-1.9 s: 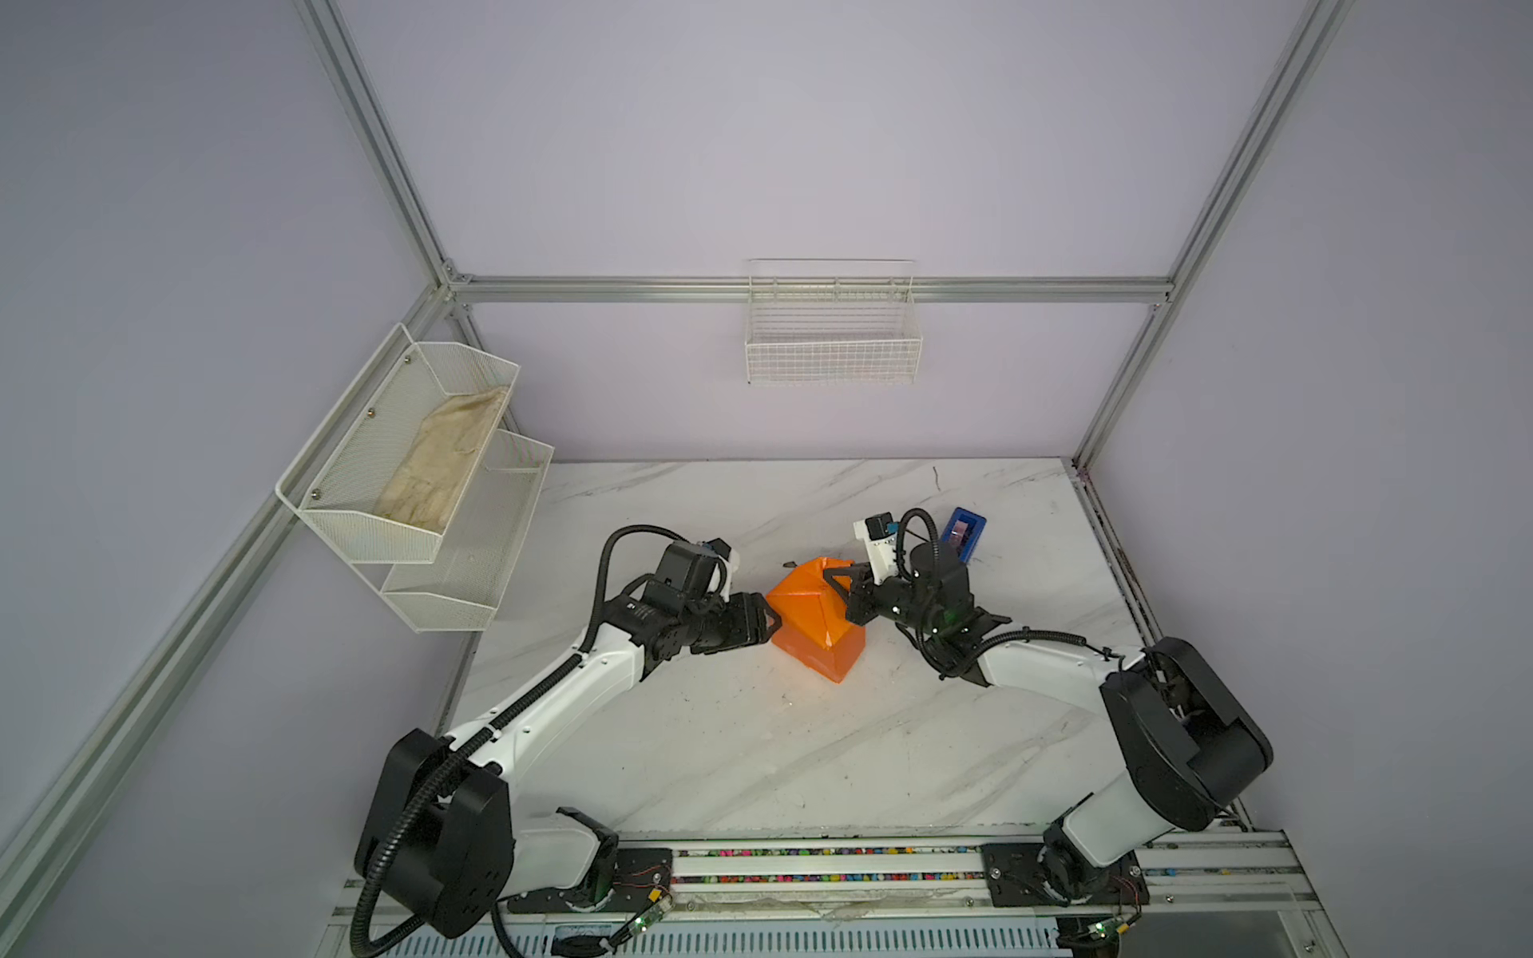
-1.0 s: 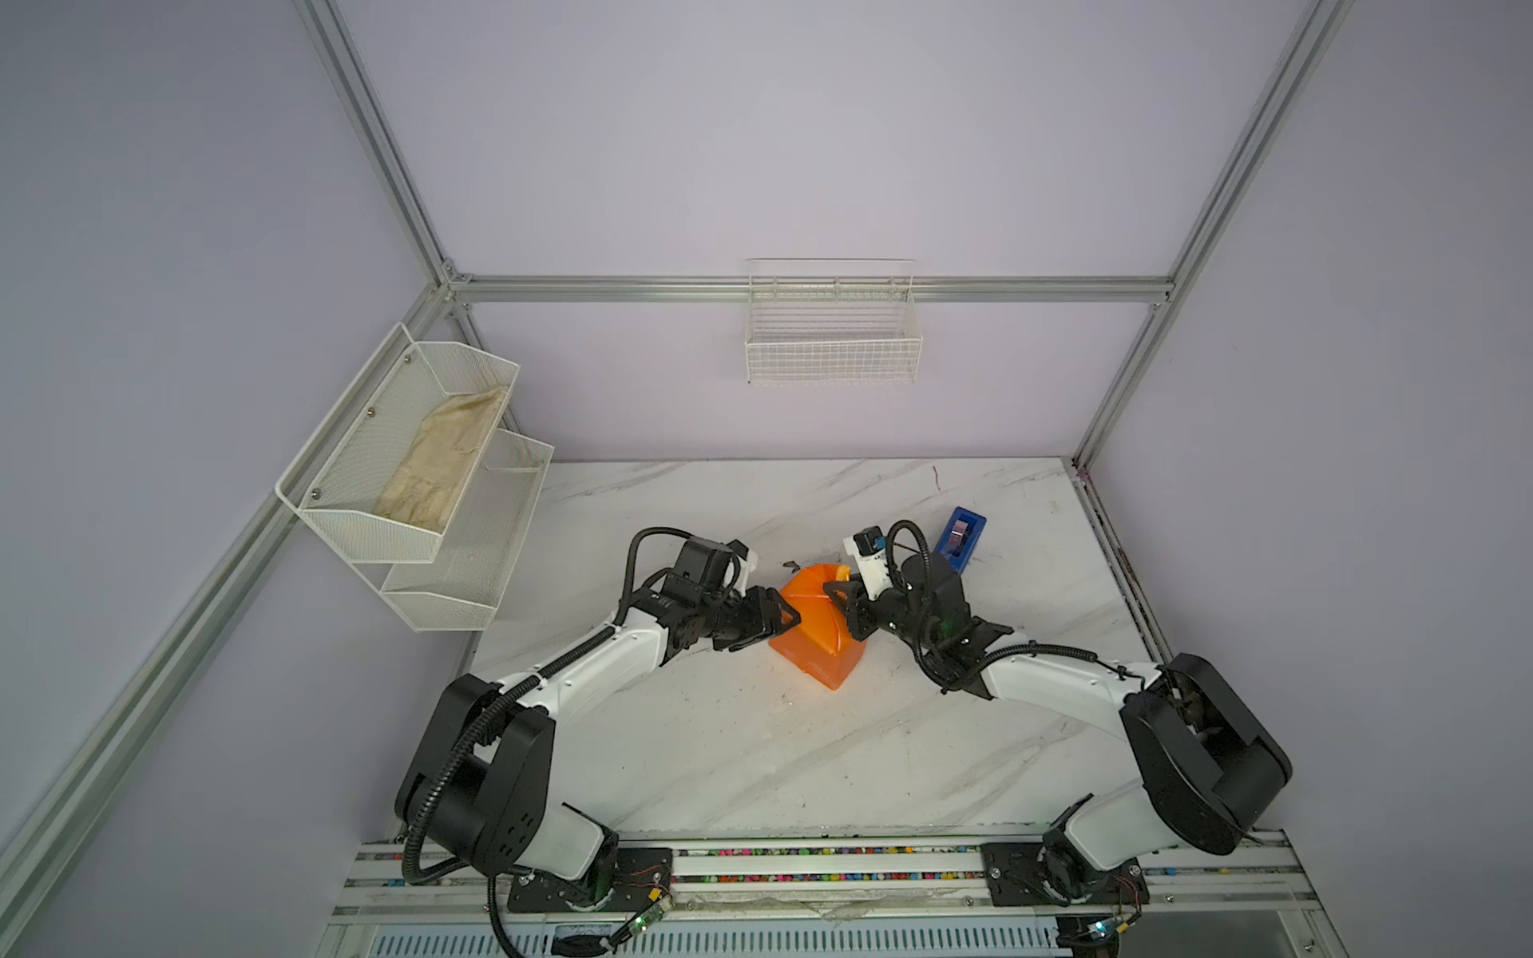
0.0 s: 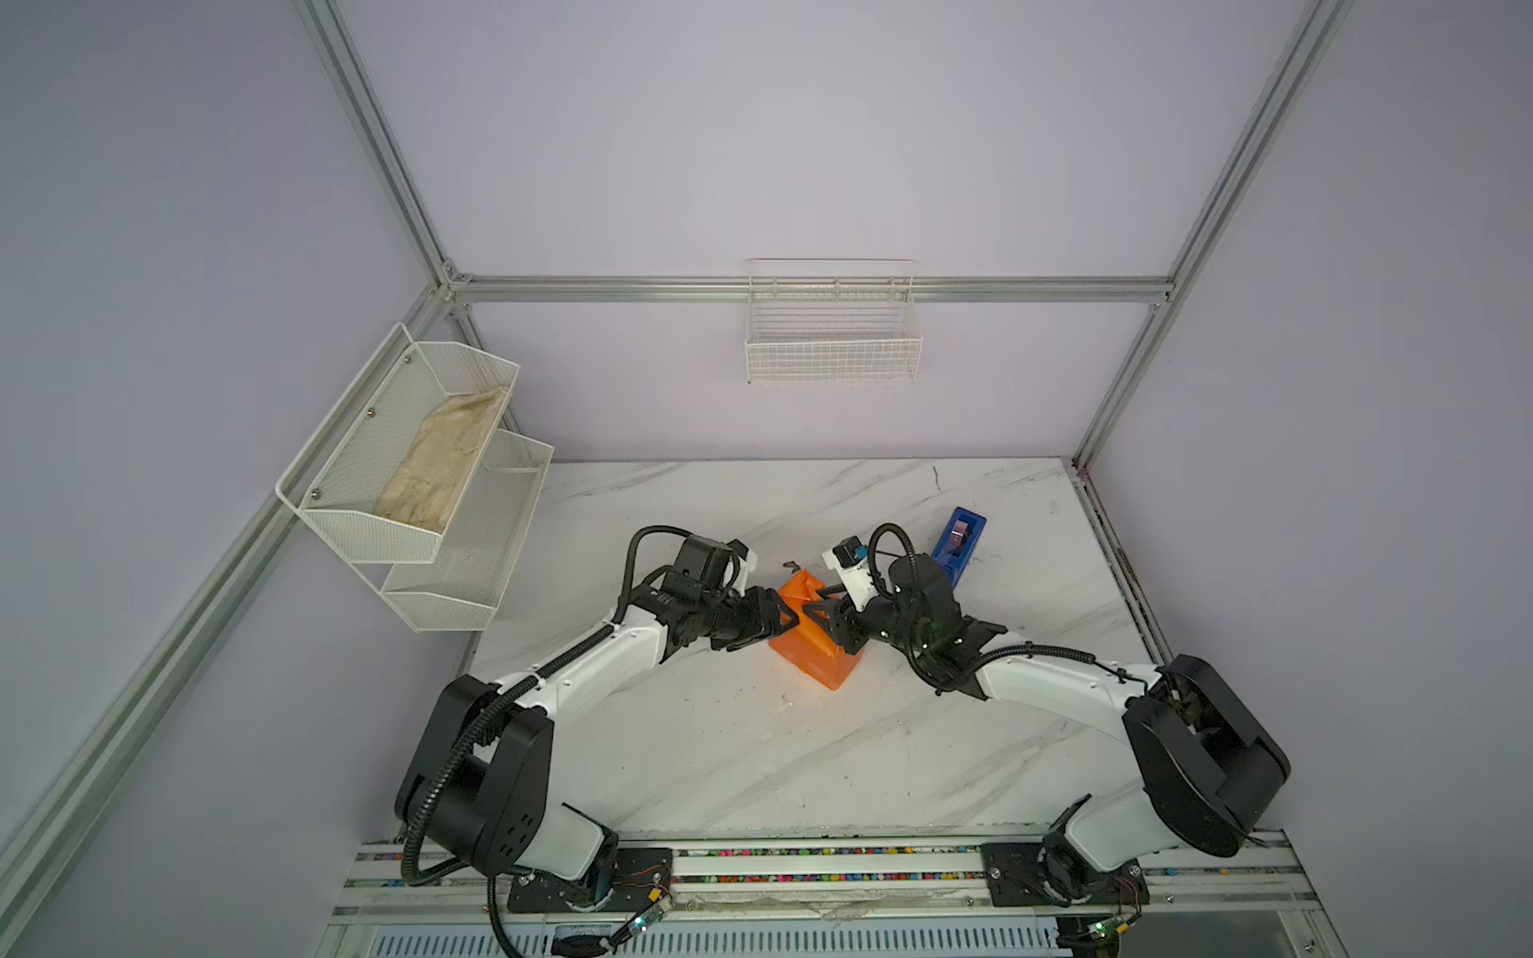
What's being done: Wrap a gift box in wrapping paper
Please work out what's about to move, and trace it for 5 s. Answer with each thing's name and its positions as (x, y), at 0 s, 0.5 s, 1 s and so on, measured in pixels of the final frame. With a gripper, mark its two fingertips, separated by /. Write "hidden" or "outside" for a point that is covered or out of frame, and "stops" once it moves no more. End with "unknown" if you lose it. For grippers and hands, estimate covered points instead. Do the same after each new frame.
robot's left gripper: (771, 629)/(797, 620) (769, 583)/(794, 576) (805, 565)/(812, 563) (810, 578)/(817, 576) (806, 581)/(811, 579) (805, 582)/(809, 581) (806, 582)/(809, 581) (804, 583)/(808, 582) (783, 576)/(813, 576) (764, 591)/(803, 605) (767, 594)/(796, 601)
robot's right gripper: (803, 610)/(815, 597) (801, 612)/(811, 601) (799, 612)/(809, 601) (798, 613)/(809, 601) (799, 607)/(813, 592) (838, 580)/(839, 580) (824, 615)/(825, 615) (806, 619)/(807, 619) stops

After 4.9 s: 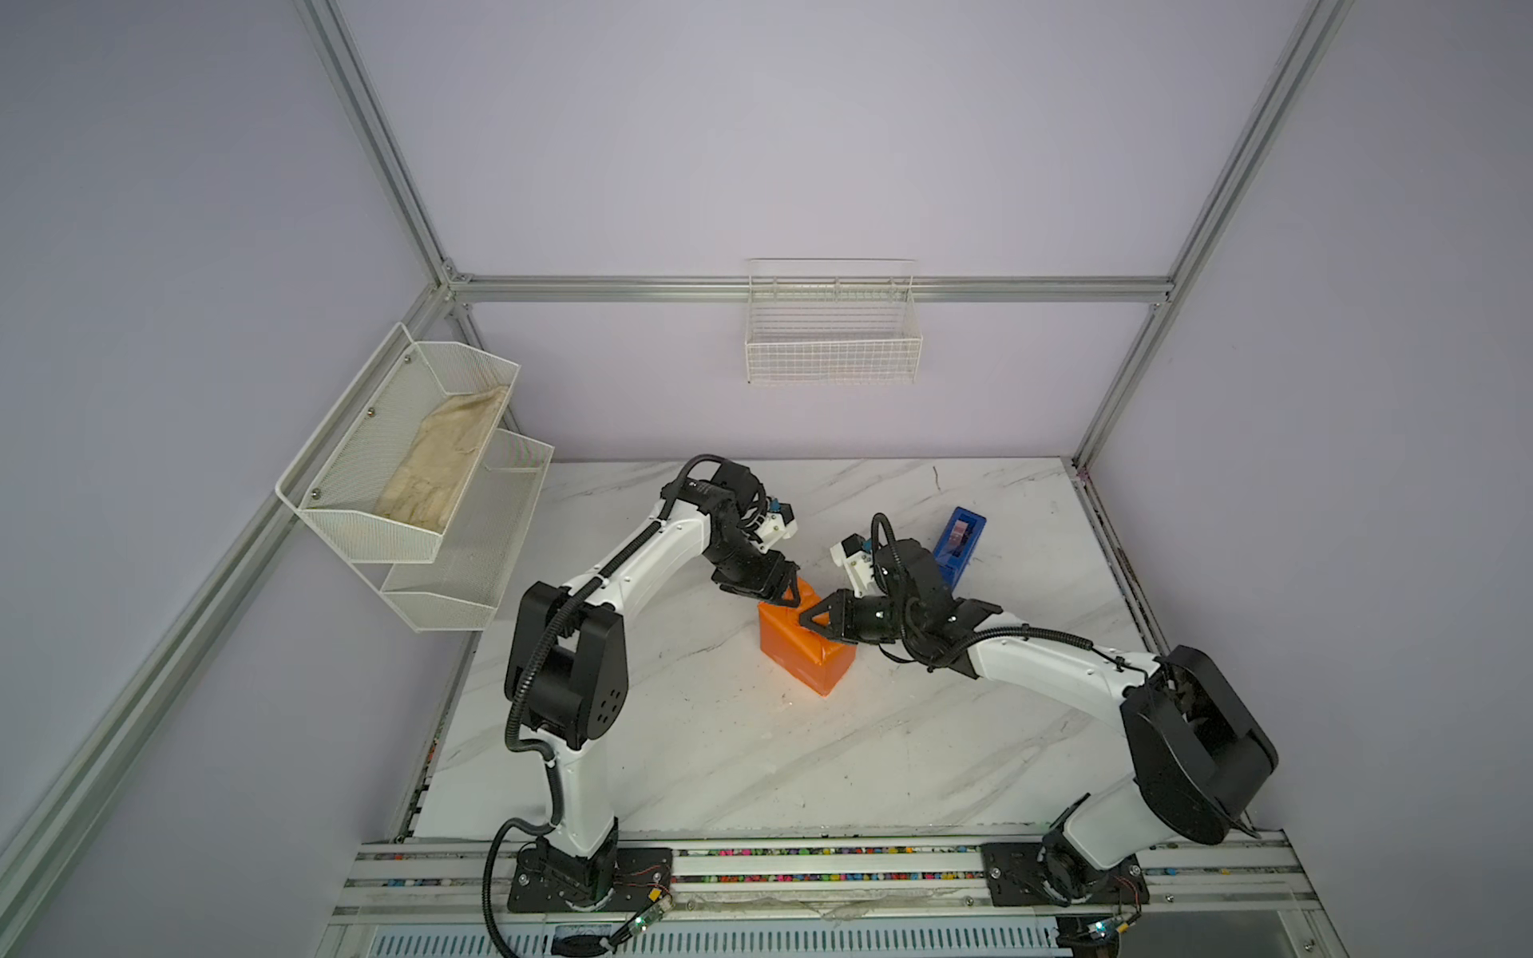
robot's right gripper: (801, 620)/(801, 621) (825, 599)/(846, 608) (827, 620)/(853, 648) (820, 607)/(840, 624) (827, 574)/(849, 584) (795, 608)/(800, 610) (798, 611)/(798, 612) (798, 612)/(801, 613) (822, 650)/(823, 650) (829, 630)/(830, 631) (948, 541)/(955, 550)

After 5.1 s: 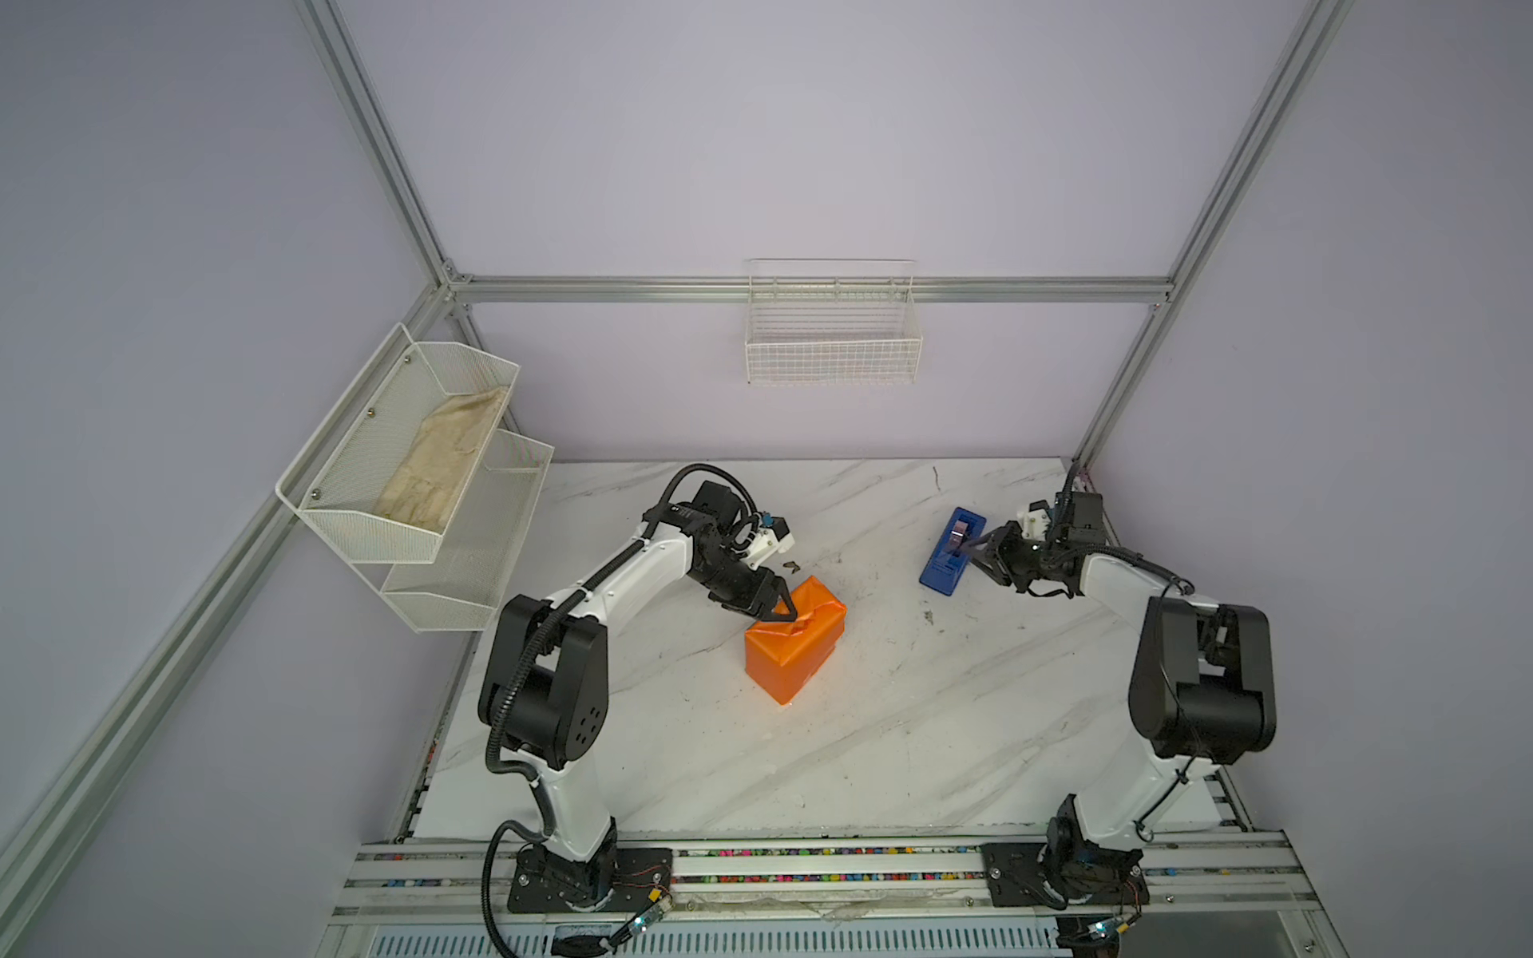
robot's right gripper: (961, 546)/(968, 557) (957, 560)/(963, 572) (941, 546)/(947, 559) (938, 548)/(939, 549) (928, 596)/(928, 597) (931, 602)/(932, 602) (787, 617)/(787, 618) (796, 639)/(796, 639) (798, 640)/(798, 640) (798, 640)/(799, 641) (820, 631)/(828, 639)

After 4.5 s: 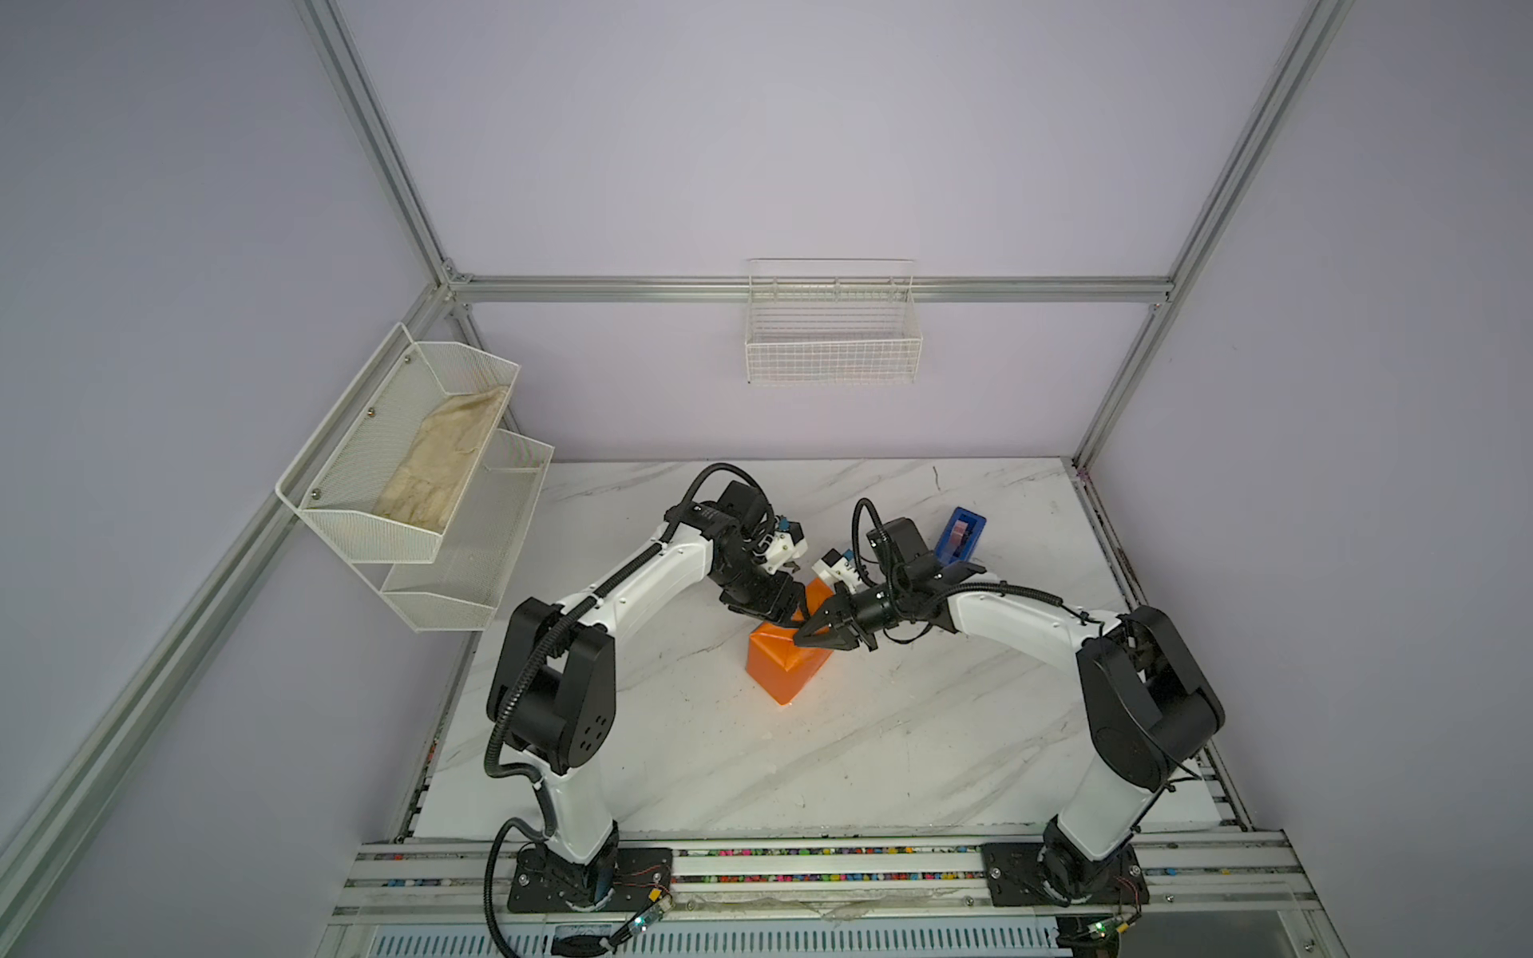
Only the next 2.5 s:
robot's left gripper: (776, 614)/(807, 622) (780, 614)/(805, 621) (780, 614)/(805, 621) (753, 599)/(778, 601) (644, 635)/(696, 630) (573, 631)/(632, 621)
robot's right gripper: (798, 640)/(799, 641) (816, 631)/(824, 639) (800, 641)/(801, 642) (832, 641)/(832, 641) (962, 567)/(1014, 590) (981, 574)/(1037, 584)

